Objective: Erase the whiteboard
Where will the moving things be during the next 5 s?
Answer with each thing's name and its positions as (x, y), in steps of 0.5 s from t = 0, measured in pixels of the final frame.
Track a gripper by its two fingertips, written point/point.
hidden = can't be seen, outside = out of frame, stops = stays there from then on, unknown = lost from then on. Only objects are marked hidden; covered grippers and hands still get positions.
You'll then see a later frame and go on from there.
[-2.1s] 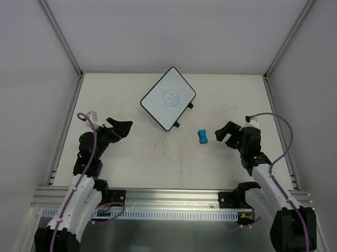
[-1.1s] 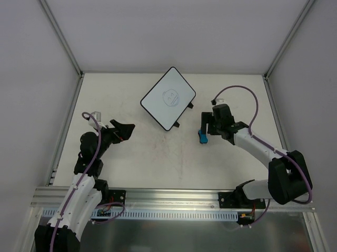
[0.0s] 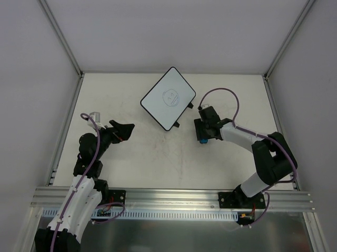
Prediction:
blue bone-shaped eraser: (203, 137) (203, 137) (203, 137) (201, 129) (187, 102) (180, 93) (176, 84) (173, 83) (170, 82) (168, 82) (167, 84)
left gripper: (135, 125)/(111, 121) (135, 125)/(112, 120) (135, 125)/(113, 120) (138, 123)/(115, 117) (142, 115)/(120, 108) (145, 105)/(124, 96) (148, 101)/(126, 92) stops
right gripper: (199, 140)/(206, 139) (199, 139)/(206, 138) (200, 139)/(205, 138) (198, 132)/(203, 132) (187, 106)/(192, 106) (180, 95)/(184, 96) (176, 87)/(180, 88) (172, 86)/(177, 87) (169, 83)/(174, 85) (167, 83)/(171, 84) (166, 84)/(171, 86)

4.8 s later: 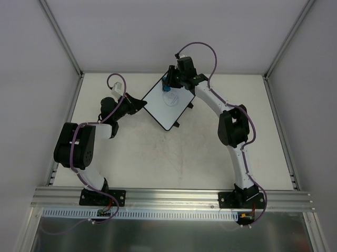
blue bone-shaped eraser: (166, 84) (169, 84) (178, 87) (182, 90) (173, 91) (162, 95) (158, 97) (173, 97) (182, 97) (172, 98) (160, 101)
right gripper: (165, 85)/(170, 86) (168, 84)/(173, 86) (178, 86)/(182, 89) (181, 90)/(185, 92) (173, 92)/(177, 94) (162, 97)/(167, 98) (158, 99)/(163, 100) (172, 97)/(177, 99) (181, 96)/(185, 99) (171, 99)/(176, 101) (160, 103)/(165, 104)

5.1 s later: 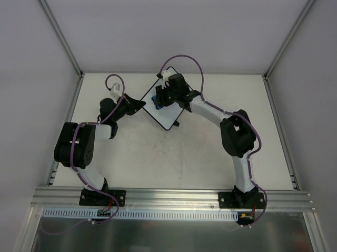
blue bone-shaped eraser: (157, 102) (175, 100) (180, 100) (179, 100) (164, 104) (157, 105) (164, 113) (175, 111) (198, 115) (202, 123) (202, 130)
right gripper: (157, 104)/(162, 106) (175, 100)/(179, 102) (179, 99)/(183, 101) (179, 100)/(183, 102) (163, 105)/(168, 107) (157, 108)/(162, 110) (163, 117)/(168, 119) (175, 116)/(180, 118) (196, 119)/(201, 119) (198, 126)/(205, 125) (196, 133)/(206, 132)

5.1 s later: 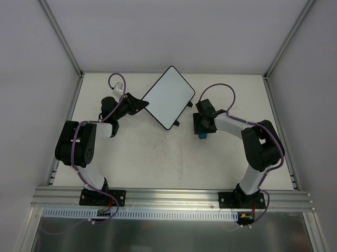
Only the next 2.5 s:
left gripper: (149, 103)/(128, 93) (150, 102)/(129, 92) (148, 107)/(126, 97) (141, 121)/(120, 111) (136, 134)/(119, 123) (135, 136)/(119, 126)
right gripper: (196, 134)/(206, 133) (193, 134)/(206, 133) (198, 134)/(208, 134) (208, 142)/(218, 143) (211, 152)/(221, 153) (210, 152)/(220, 152)

